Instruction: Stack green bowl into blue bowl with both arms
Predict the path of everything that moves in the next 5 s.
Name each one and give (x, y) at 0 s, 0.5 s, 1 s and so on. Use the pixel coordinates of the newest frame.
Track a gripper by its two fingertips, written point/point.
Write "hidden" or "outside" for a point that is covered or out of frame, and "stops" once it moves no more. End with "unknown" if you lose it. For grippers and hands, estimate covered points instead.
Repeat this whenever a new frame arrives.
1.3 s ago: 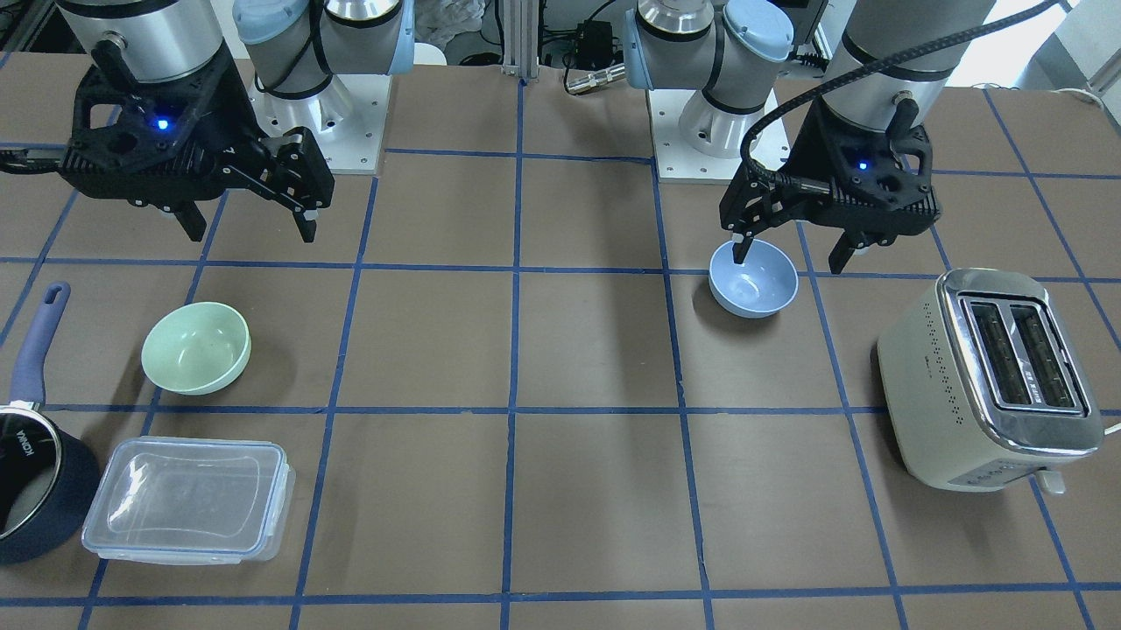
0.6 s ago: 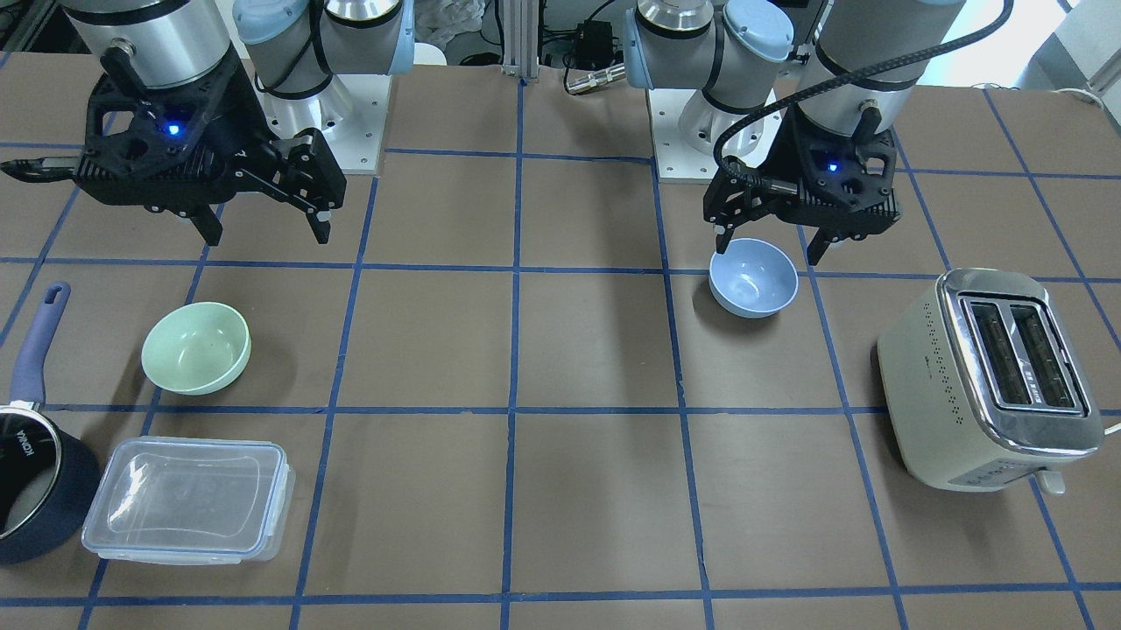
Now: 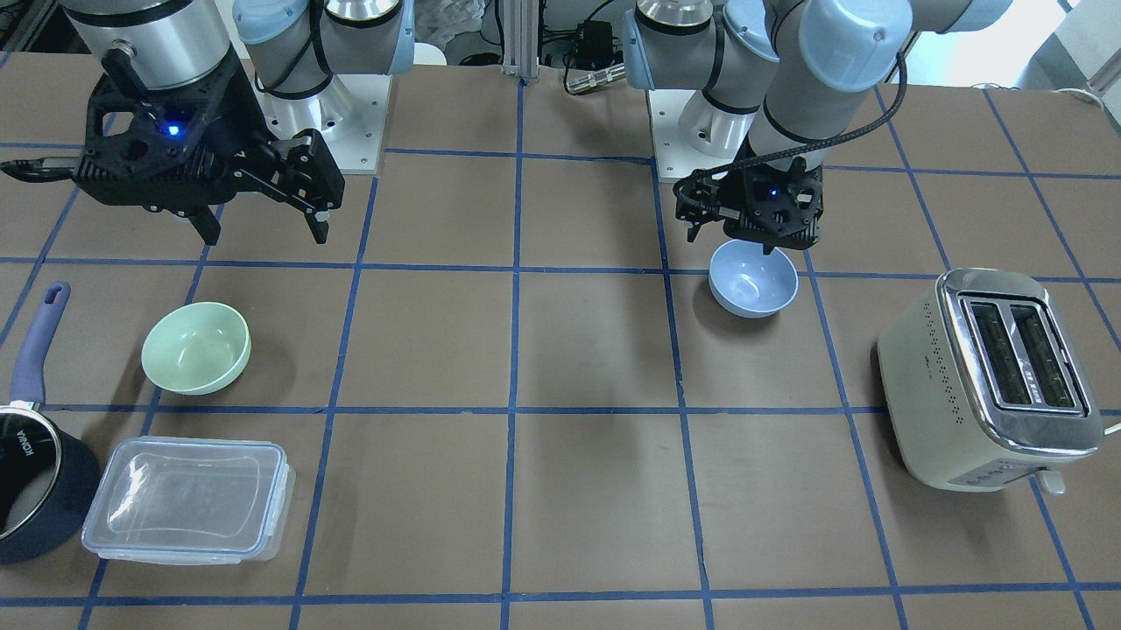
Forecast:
blue bowl: (753, 280) (753, 280) (753, 280) (748, 286) (714, 309) (635, 354) (576, 386) (550, 400) (543, 405) stops
green bowl: (196, 348) (196, 348) (196, 348) (196, 348) (196, 348) (196, 348) (196, 348) (199, 348) (203, 348) (265, 357) (372, 371)
robot's left gripper: (762, 250)/(693, 239) (743, 267)/(683, 264) (740, 278)/(685, 278) (715, 286)/(704, 286) (675, 305)/(672, 305) (585, 355)/(582, 356) (520, 401)/(517, 402) (503, 411)/(494, 413) (591, 384)/(519, 400) (734, 323)/(651, 327) (799, 294)/(713, 290)
robot's right gripper: (320, 236)/(221, 237) (318, 237)/(219, 238) (319, 237)/(221, 238) (316, 238)/(218, 239) (264, 255)/(165, 259) (182, 294)/(96, 296) (168, 317)/(96, 319) (189, 327)/(128, 327) (175, 339)/(156, 339) (181, 352)/(178, 352) (310, 364)/(307, 364)

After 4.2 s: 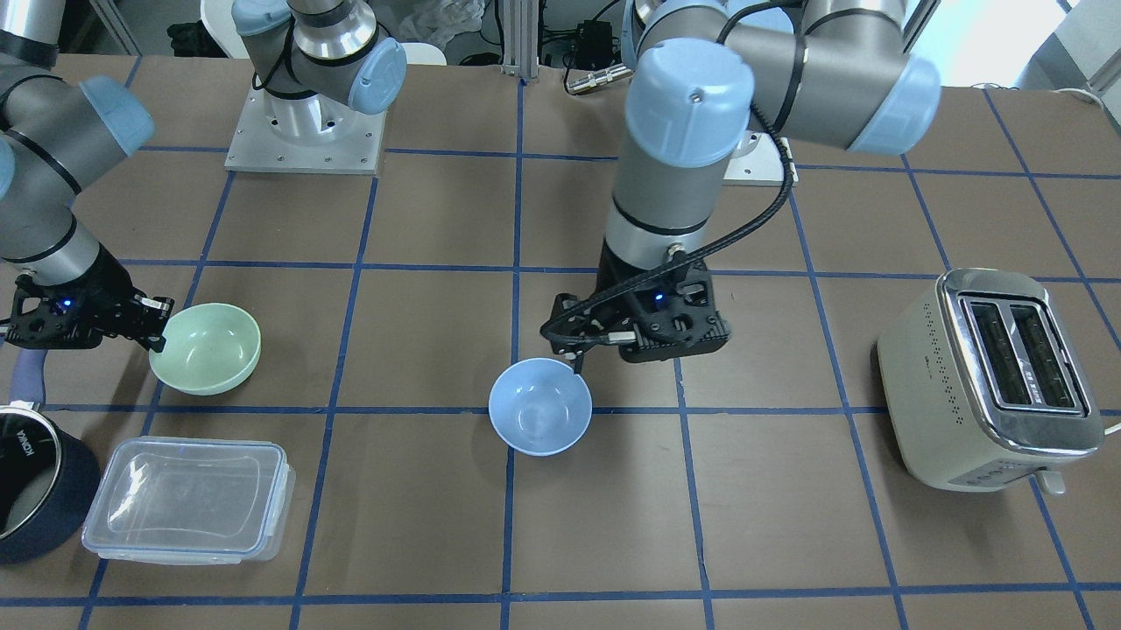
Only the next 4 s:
green bowl: (205, 348) (312, 363) (419, 378) (526, 392) (537, 397) stops
robot's left gripper: (656, 356)/(578, 367) (777, 305)/(692, 304) (803, 291)/(717, 287) (803, 290)/(718, 286) (802, 290)/(717, 286) (800, 290)/(716, 285) (800, 289)/(715, 285) (806, 288)/(721, 284) (810, 281)/(725, 278)
robot's right gripper: (163, 346)/(158, 346) (226, 359)/(224, 358) (374, 364)/(372, 363) (482, 382)/(479, 382) (493, 391)/(490, 390) (502, 390)/(463, 384) (441, 343)/(363, 333) (297, 261)/(203, 258) (263, 217)/(168, 219)

